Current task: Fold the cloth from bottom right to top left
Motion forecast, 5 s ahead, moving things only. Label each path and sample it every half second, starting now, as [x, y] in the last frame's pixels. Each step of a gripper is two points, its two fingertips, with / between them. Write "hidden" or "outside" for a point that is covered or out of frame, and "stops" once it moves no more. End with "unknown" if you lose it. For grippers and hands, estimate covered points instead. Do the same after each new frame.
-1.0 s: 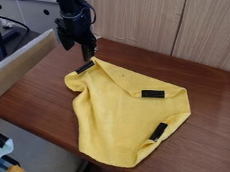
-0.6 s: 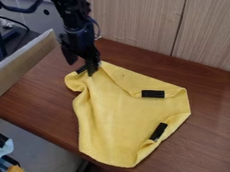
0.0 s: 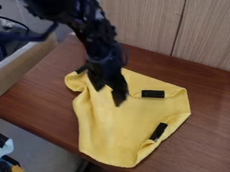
yellow cloth: [123, 111] [123, 111] [123, 111] [122, 111] [121, 108] [117, 100] [116, 91] [112, 83] [108, 84] [106, 87] [106, 87]
black robot gripper: [99, 90]/[119, 105] [121, 113]/[140, 134] [138, 134]/[153, 156] [139, 138]/[147, 149] [139, 134]/[142, 138] [134, 112]/[138, 114] [120, 81]/[123, 83] [99, 66]/[102, 68] [85, 72]/[90, 75] [77, 75]/[88, 80] [75, 71]/[92, 80]

